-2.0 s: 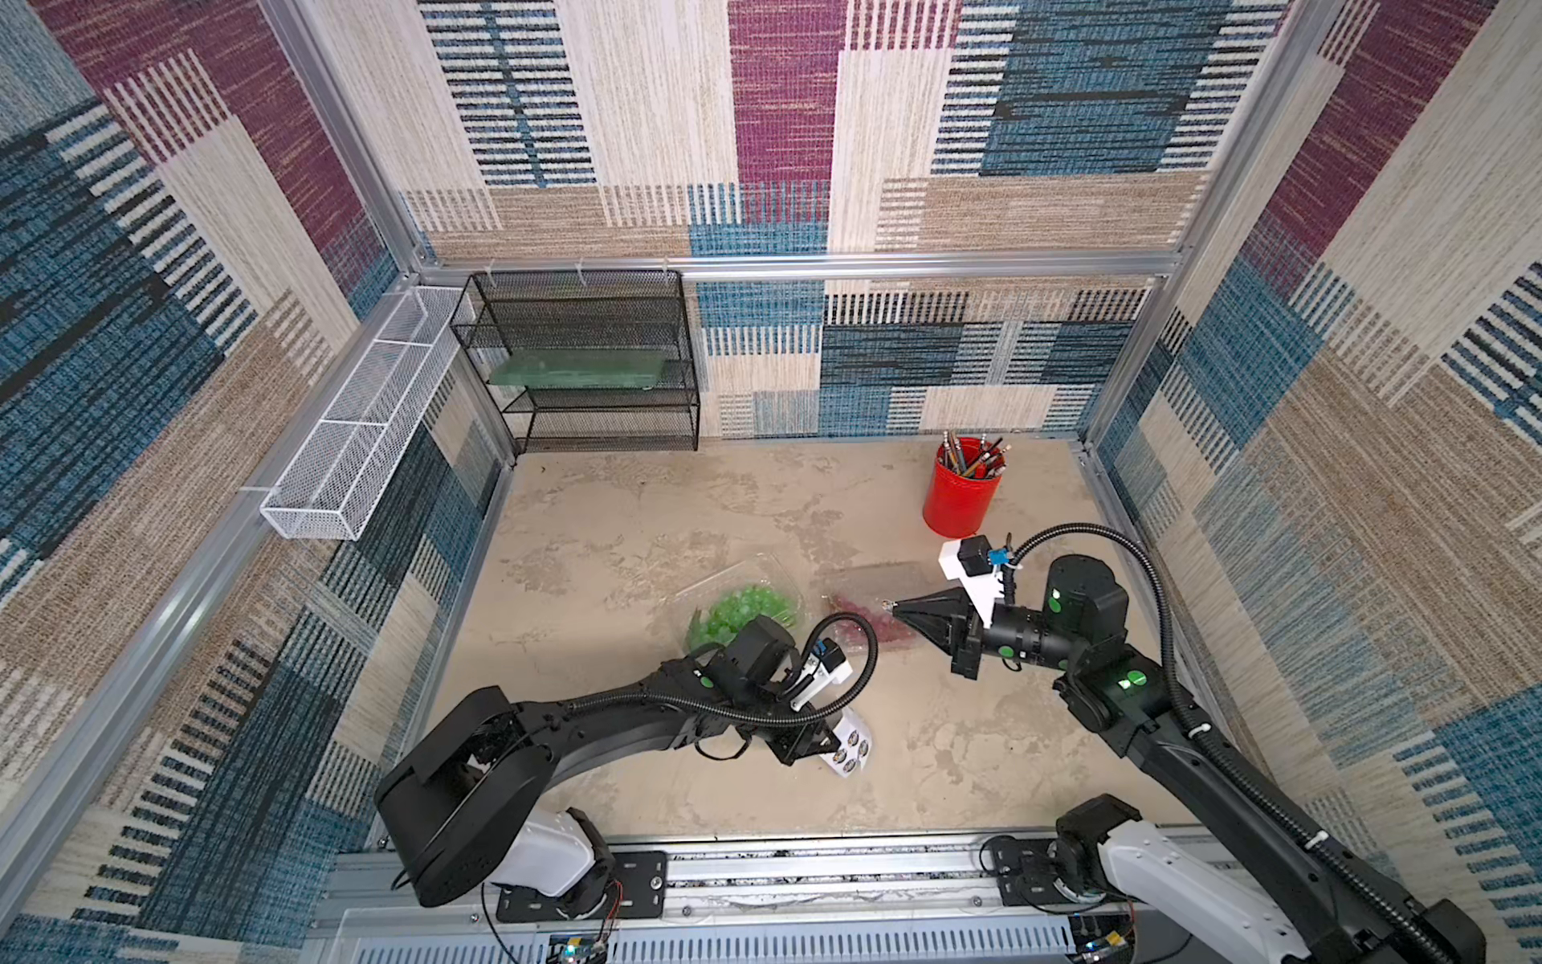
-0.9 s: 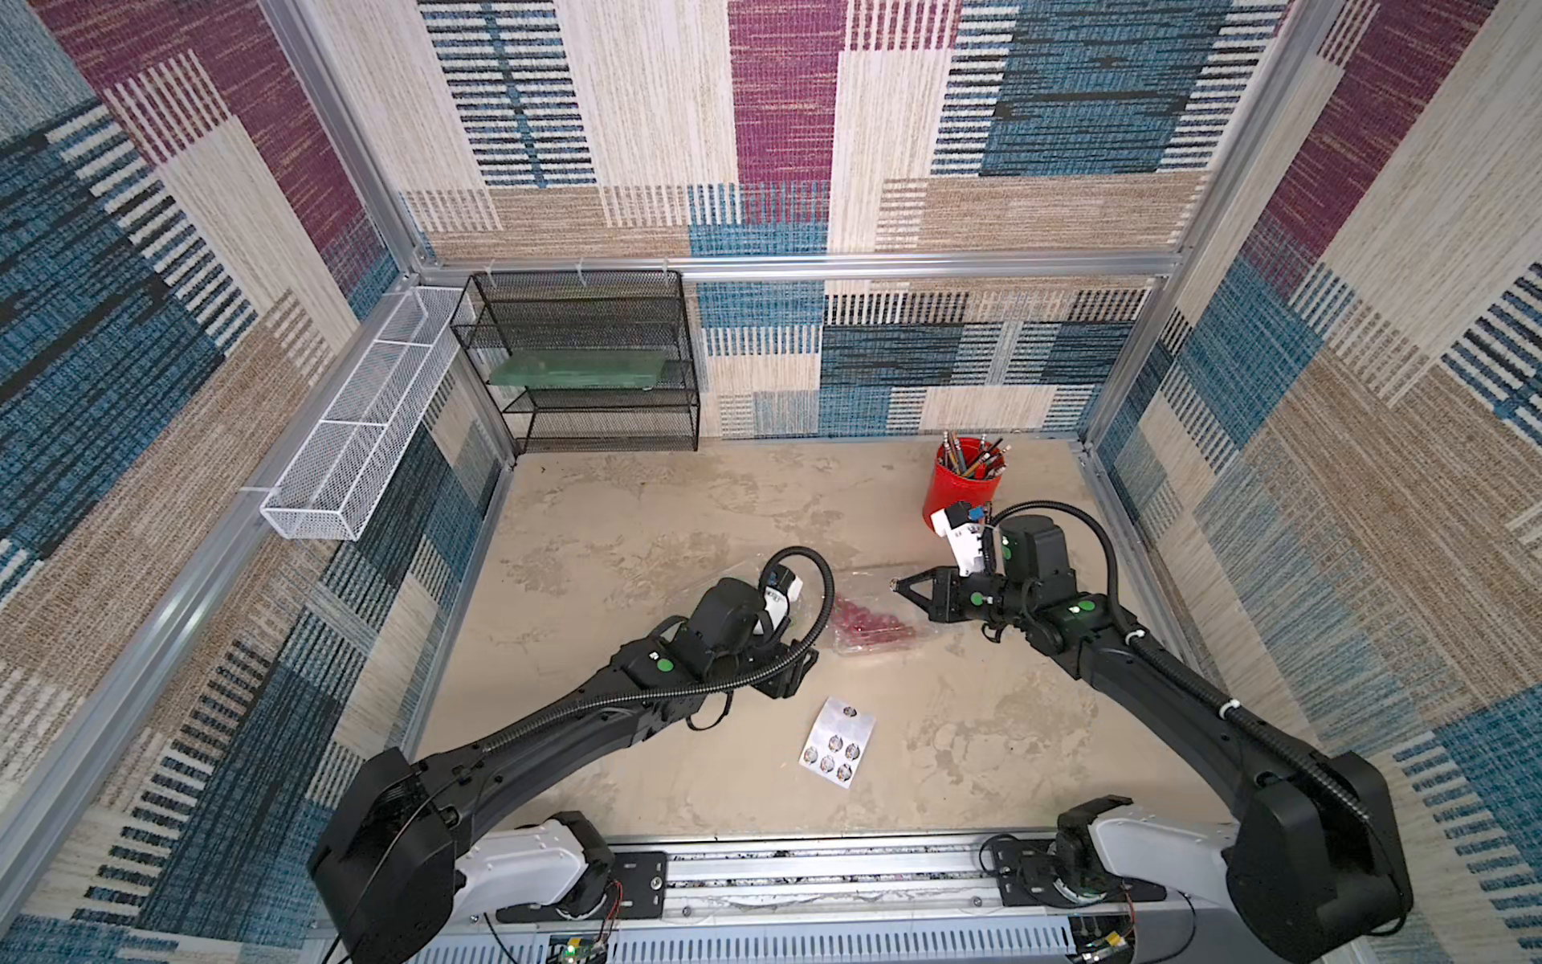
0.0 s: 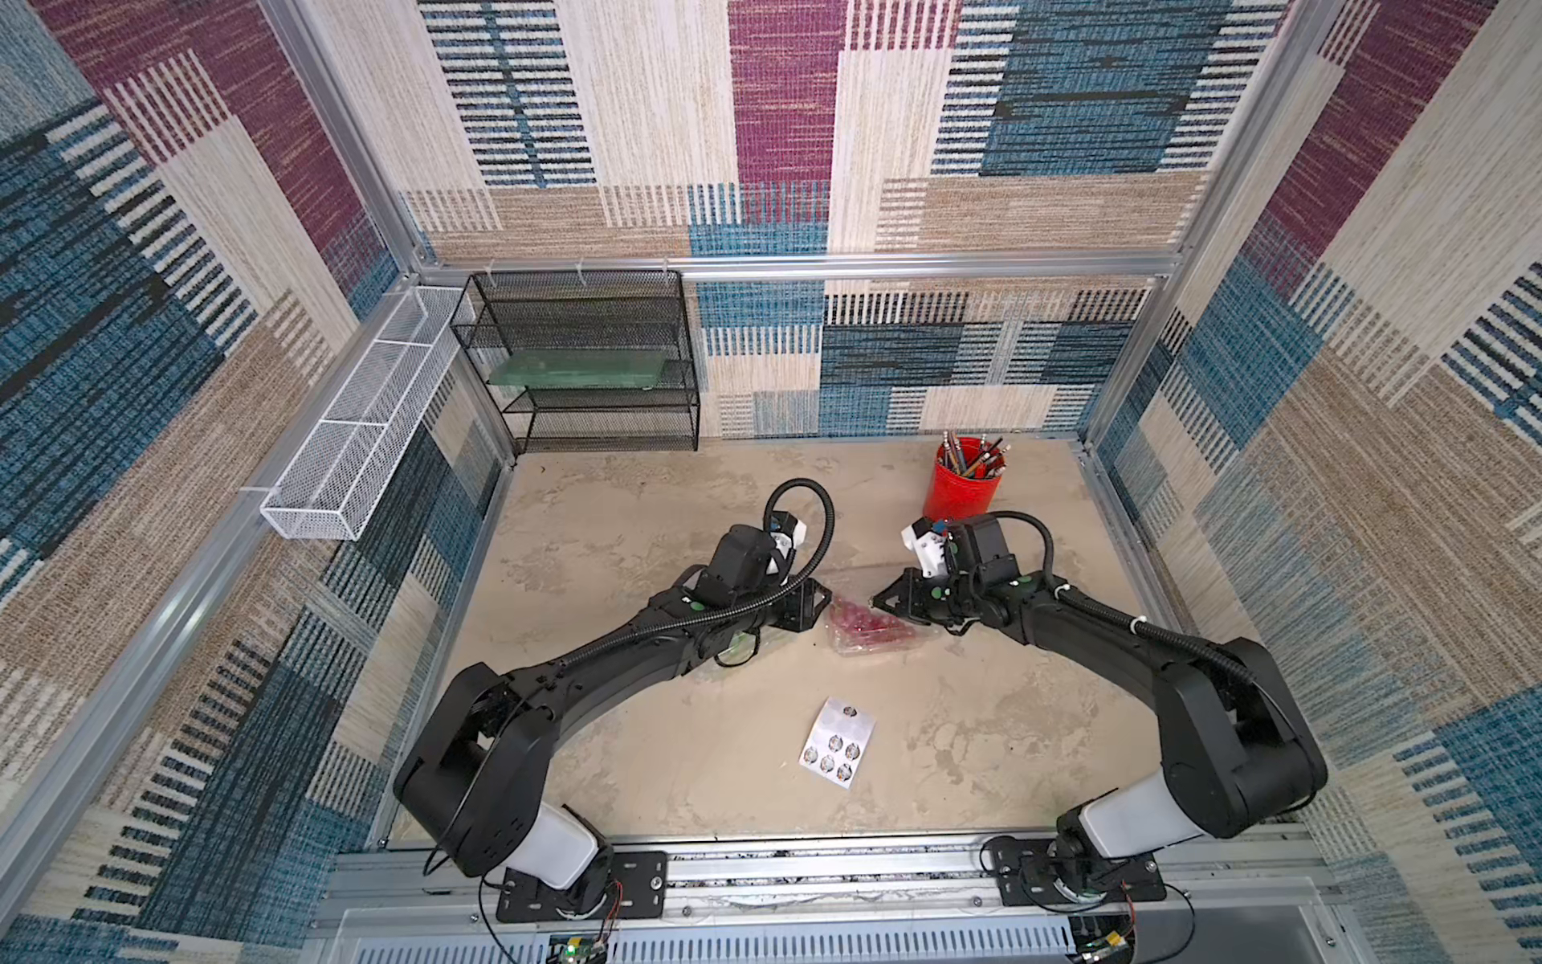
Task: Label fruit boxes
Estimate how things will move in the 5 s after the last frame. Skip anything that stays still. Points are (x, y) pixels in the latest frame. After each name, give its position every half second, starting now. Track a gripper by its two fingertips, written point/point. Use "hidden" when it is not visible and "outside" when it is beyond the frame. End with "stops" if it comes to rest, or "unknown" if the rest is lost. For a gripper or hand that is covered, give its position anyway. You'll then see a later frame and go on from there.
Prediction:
robot's left gripper: (807, 592)/(831, 596) (833, 591)/(846, 592) (861, 590)/(864, 590) (870, 592)/(872, 592) (876, 595)/(877, 595) stops
robot's right gripper: (875, 602)/(876, 602) (877, 601)/(878, 602) (878, 600)/(879, 600) (878, 601)/(879, 601) (879, 601)/(879, 602) (879, 602)/(880, 603) (878, 603)/(879, 603) (879, 599)/(884, 601) (918, 580)/(938, 587) (929, 603)/(949, 609) (924, 603)/(942, 609)

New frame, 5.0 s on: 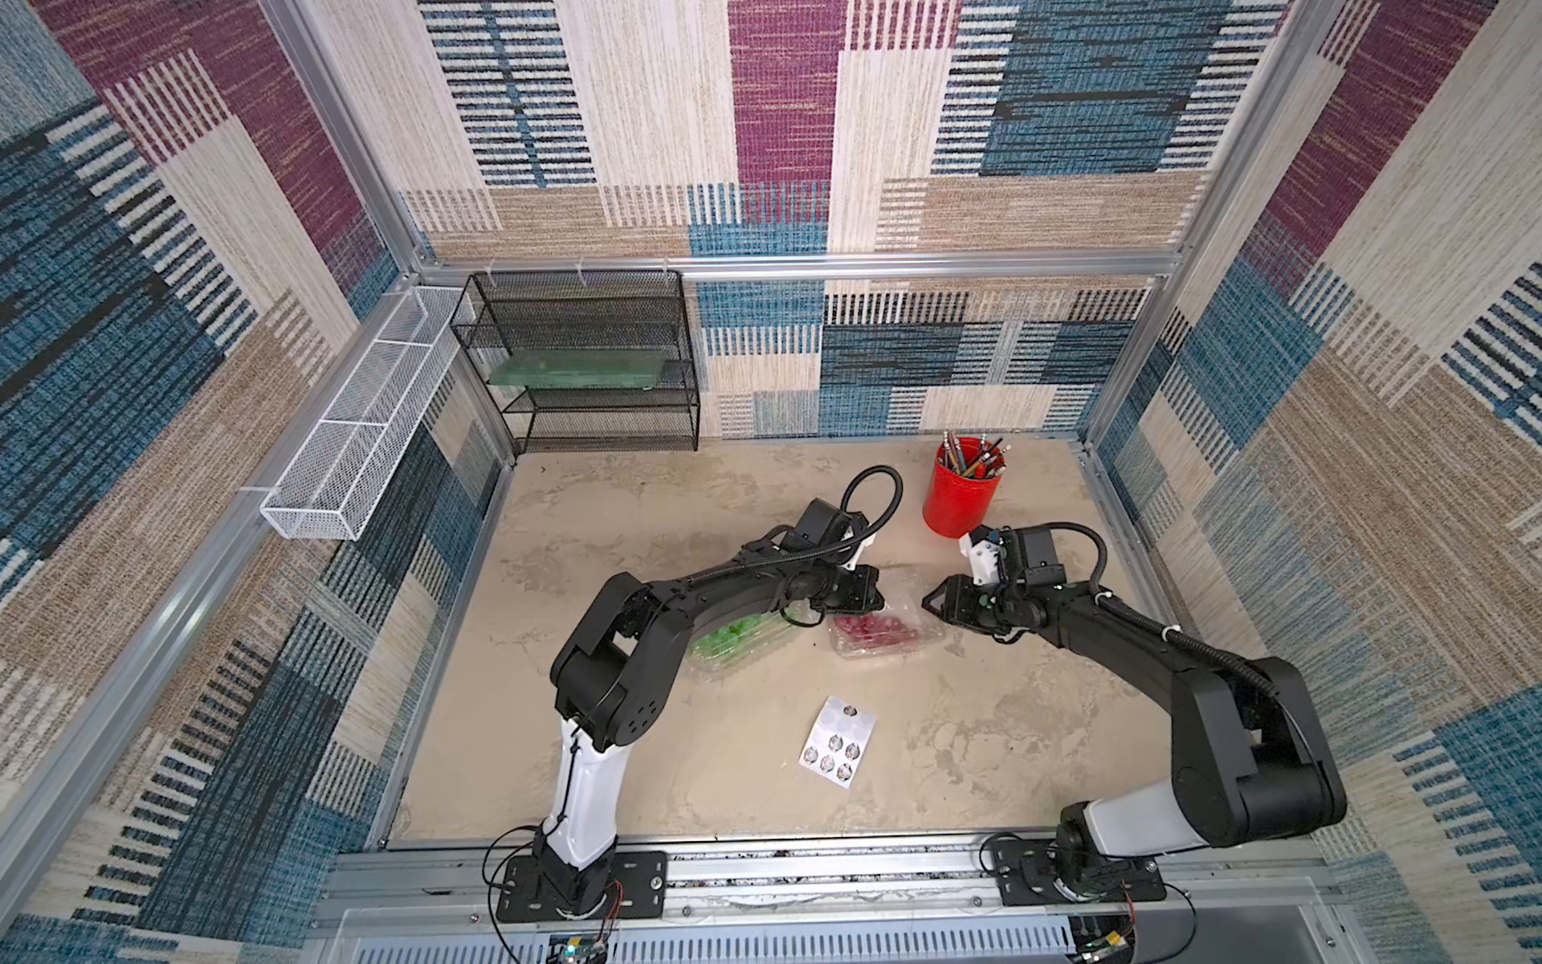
robot's left gripper: (883, 604)/(884, 604) (891, 600)/(892, 600) (871, 573)/(879, 573) (821, 593)/(831, 593) (824, 591)/(832, 592) (826, 591)/(834, 591) (827, 590)/(835, 590) (827, 590)/(835, 591) (827, 589)/(835, 589) (802, 630)/(813, 631) (767, 682)/(785, 683)
robot's right gripper: (924, 603)/(941, 609) (922, 604)/(939, 610) (933, 569)/(949, 573) (874, 590)/(884, 591) (864, 599)/(873, 600) (873, 599)/(882, 600) (881, 592)/(890, 593) (875, 604)/(884, 605) (899, 595)/(910, 597) (884, 626)/(899, 627) (870, 731)/(886, 739)

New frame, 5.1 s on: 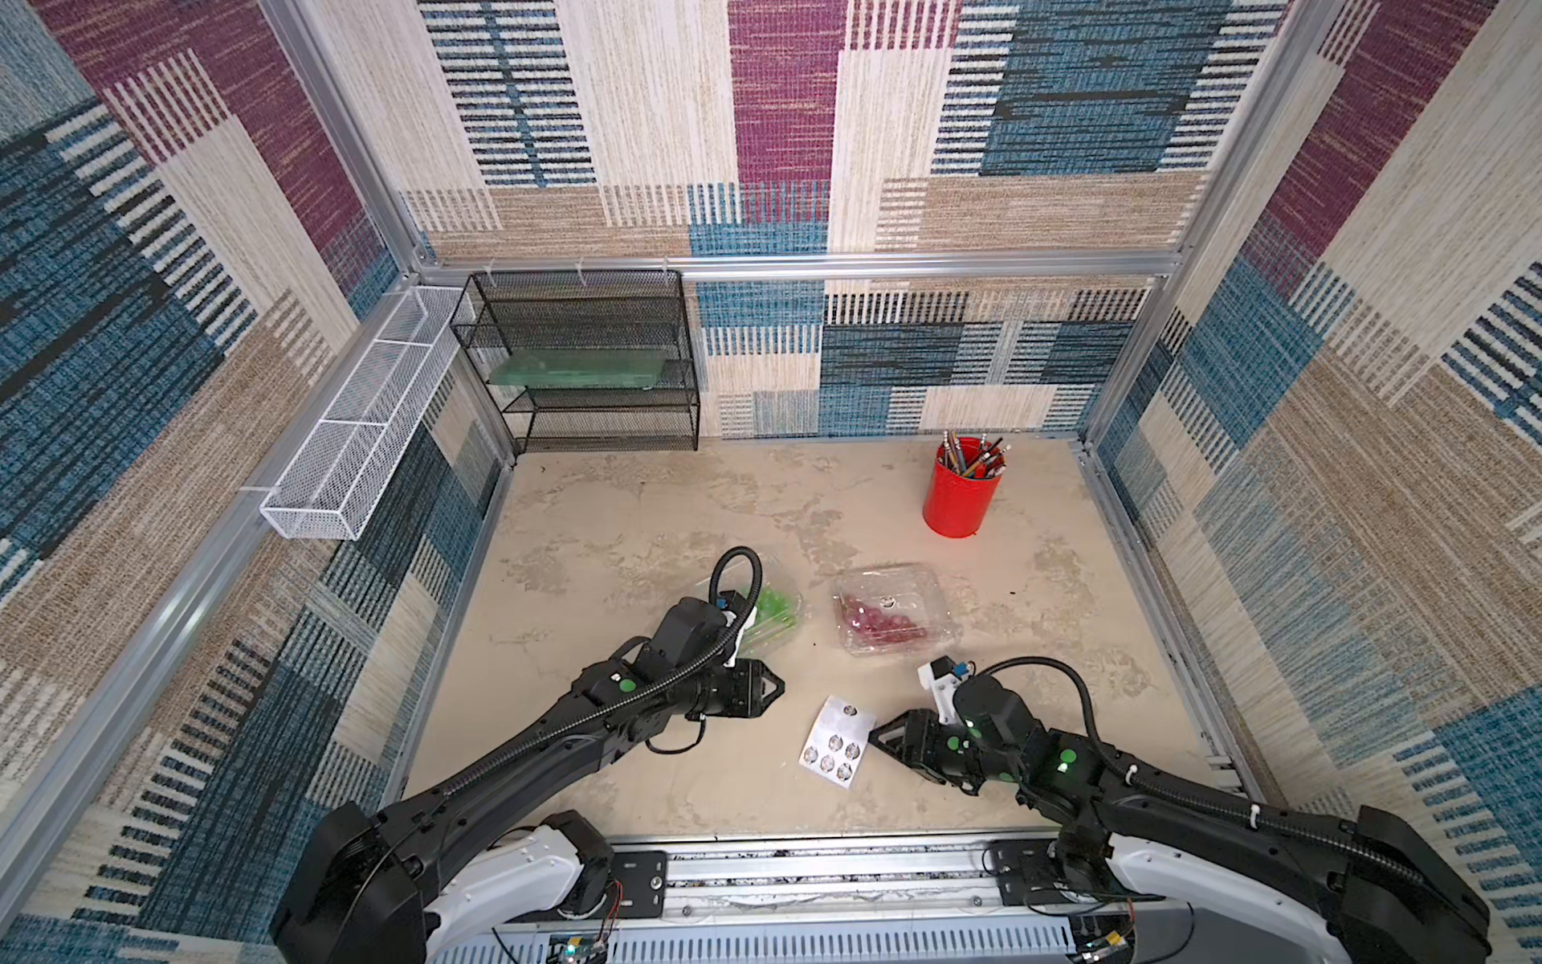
white sticker sheet: (836, 742) (836, 742) (836, 742) (837, 740) (846, 711) (869, 645) (874, 616) (858, 623) stops
robot's left gripper: (764, 687)/(783, 687) (765, 681)/(783, 681) (768, 675)/(787, 675) (764, 671)/(783, 670) (763, 670)/(782, 670) (756, 649)/(781, 655) (779, 627)/(803, 661) (821, 633)/(832, 680) (837, 640)/(844, 671) (843, 642)/(847, 657) (846, 643)/(850, 658)
robot's right gripper: (871, 738)/(886, 748) (869, 733)/(882, 745) (857, 740)/(868, 750) (852, 739)/(857, 743) (852, 725)/(852, 725) (897, 641)/(897, 640) (893, 626)/(893, 625) (880, 640)/(879, 639) stops

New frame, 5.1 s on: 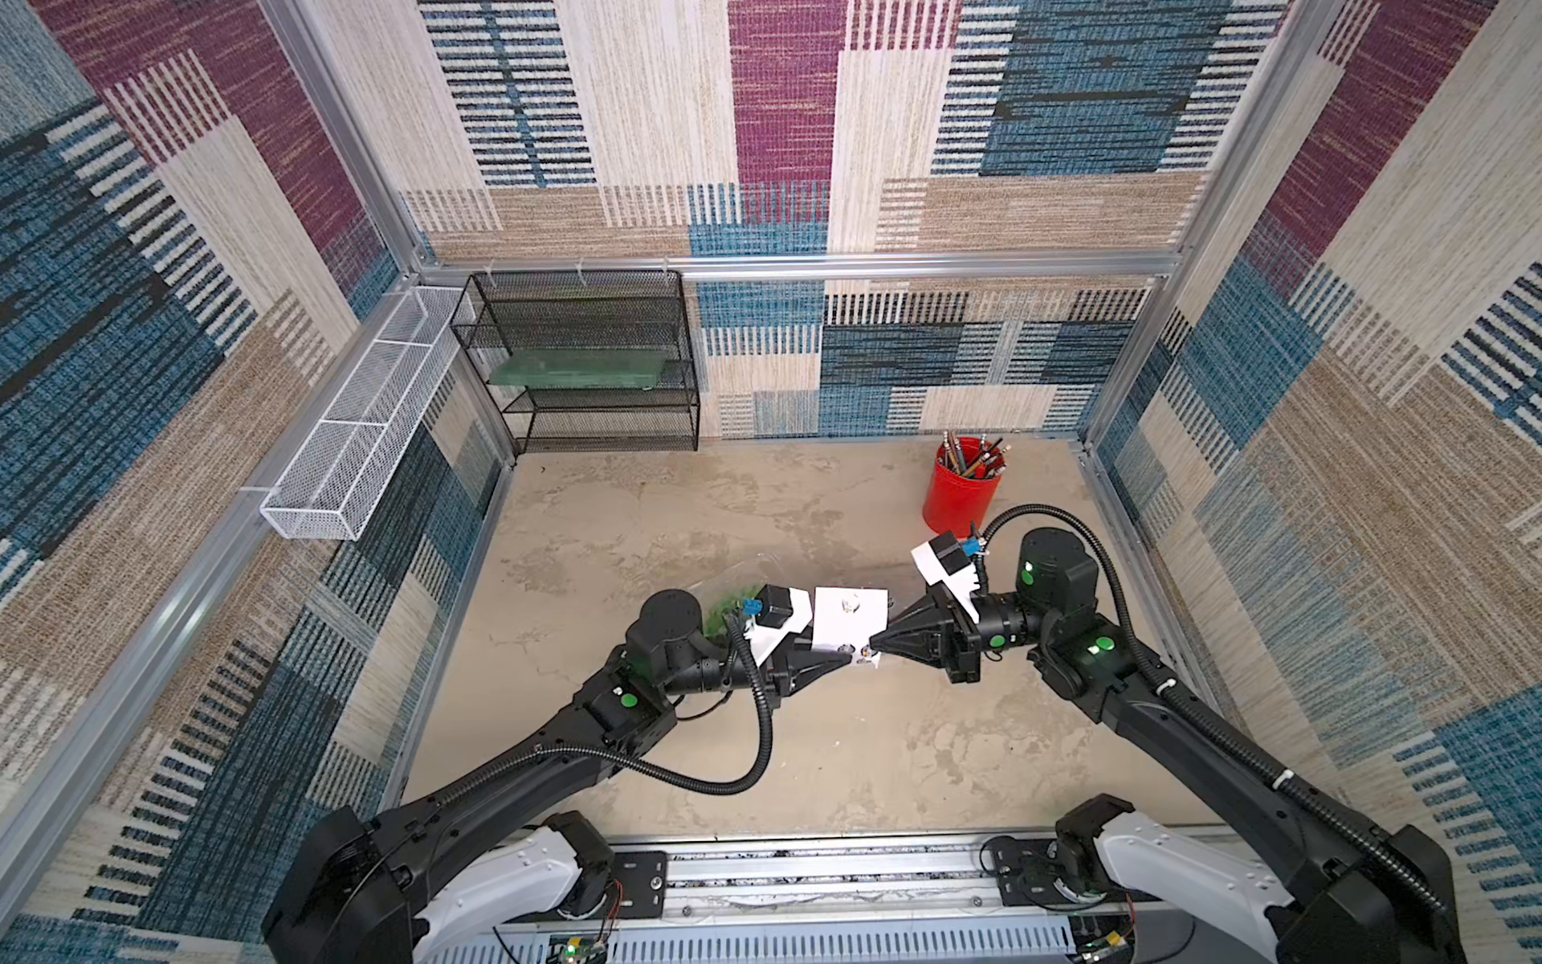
white sticker sheet: (848, 627) (848, 628) (846, 626) (836, 622) (828, 615) (835, 629) (827, 639) (827, 646) stops
robot's left gripper: (847, 644)/(850, 658) (847, 644)/(850, 656) (850, 650)/(850, 652) (845, 646)/(846, 647) (836, 640)/(836, 640) (840, 656)/(840, 657) (843, 664)/(843, 665) stops
robot's right gripper: (870, 641)/(870, 640) (871, 641)/(870, 640) (871, 640)/(871, 639) (882, 639)/(879, 620) (899, 672)/(904, 638) (854, 686)/(857, 654) (847, 678)/(850, 647) (850, 675)/(854, 642) (848, 687)/(849, 658) (845, 692)/(845, 665) (848, 696)/(847, 676)

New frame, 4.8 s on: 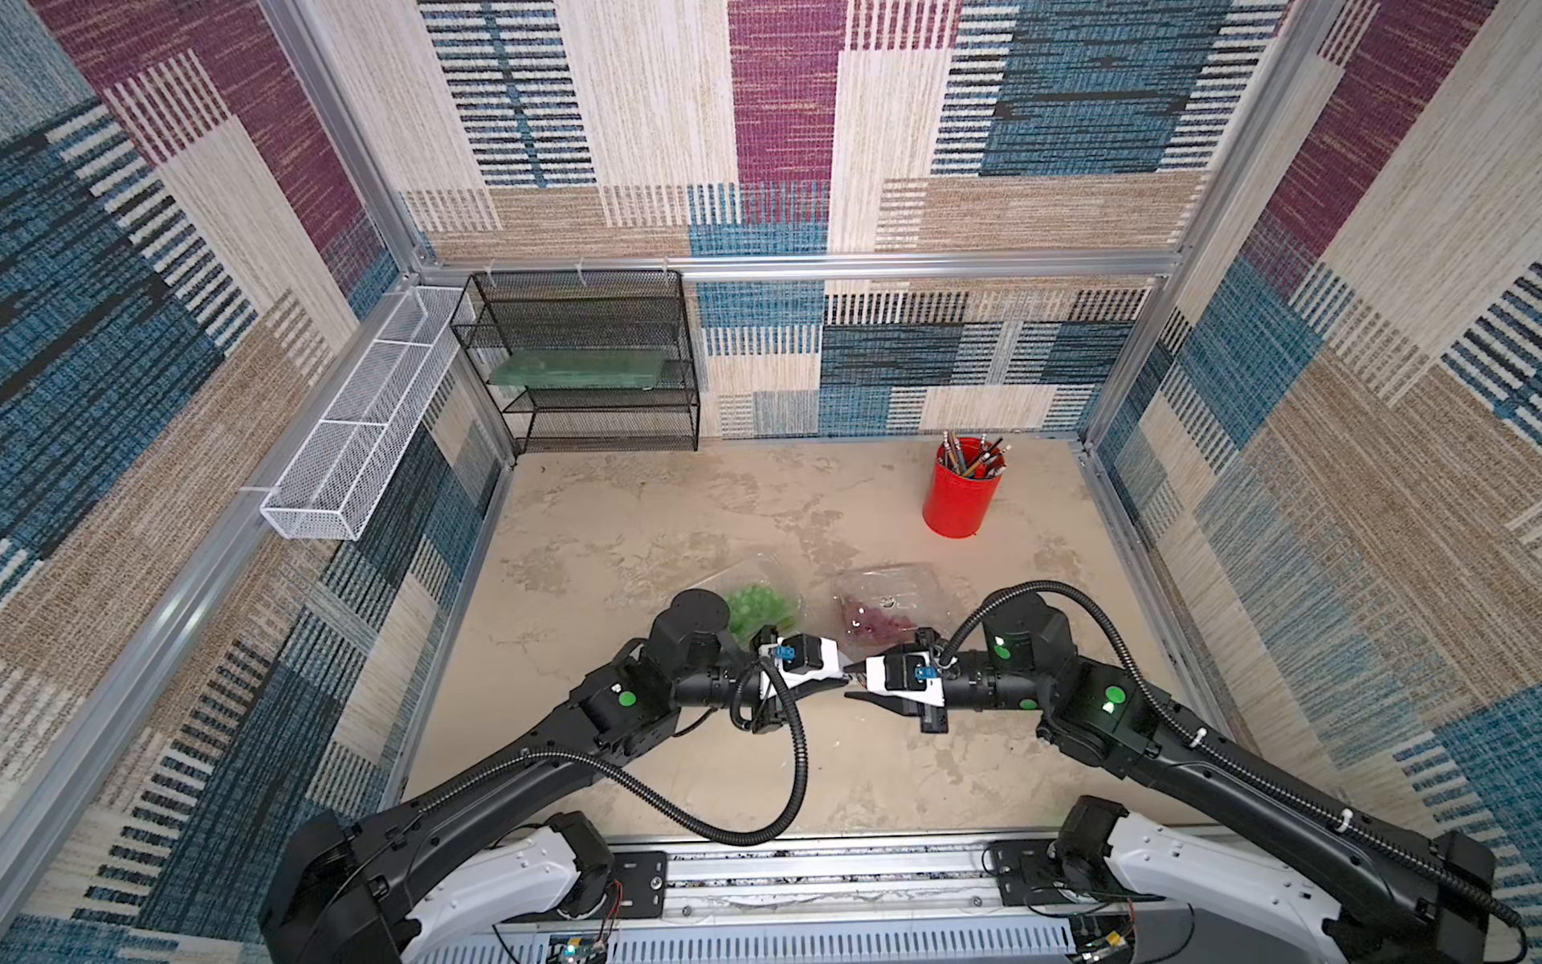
white sticker sheet: (817, 658) (828, 652) (839, 647) (838, 644) (834, 645) (837, 643) (832, 647) (836, 646) (836, 652) (841, 647) (854, 643)

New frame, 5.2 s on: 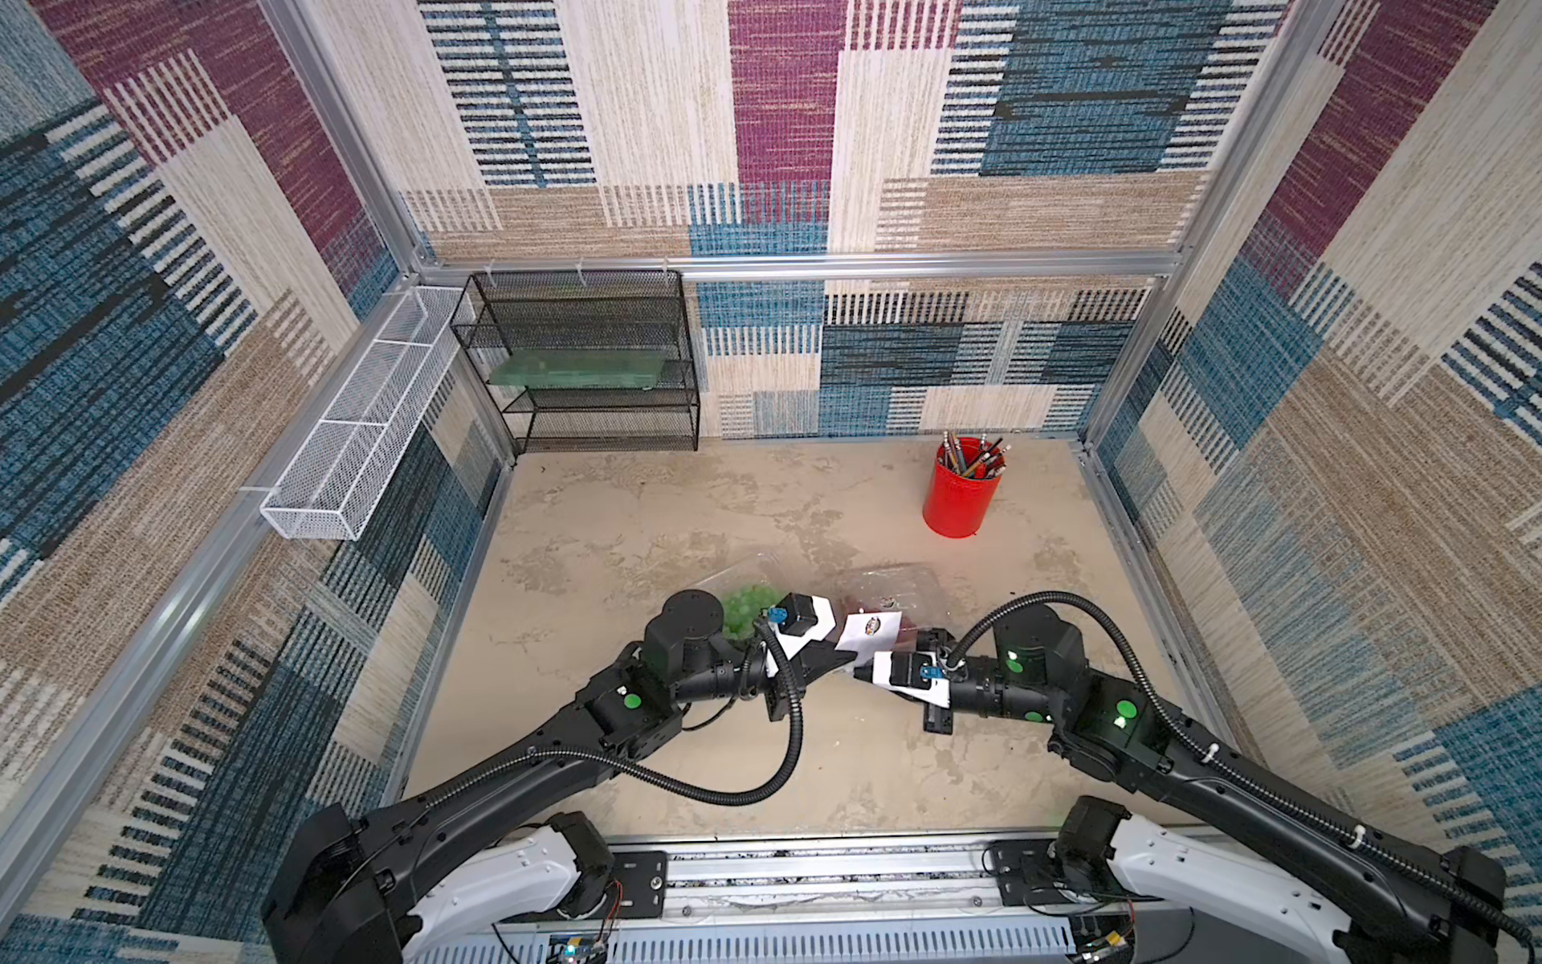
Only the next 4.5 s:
white sticker sheet: (863, 643) (860, 640) (857, 654) (849, 697) (843, 722) stops
robot's left gripper: (854, 653)/(854, 654) (853, 645)/(853, 646) (853, 654)/(853, 655) (843, 715)/(843, 716) (853, 728)/(853, 729) (839, 701)/(848, 708) (819, 671)/(840, 688) (747, 607)/(786, 624) (689, 607)/(724, 606) (680, 594)/(708, 587)
robot's right gripper: (855, 675)/(856, 673) (854, 685)/(854, 683) (867, 678)/(867, 676) (895, 632)/(895, 630) (900, 622)/(901, 620) (903, 620)/(903, 619) (906, 616)/(907, 615) (882, 608)/(883, 607) (814, 601)/(815, 601) (763, 580)/(763, 580)

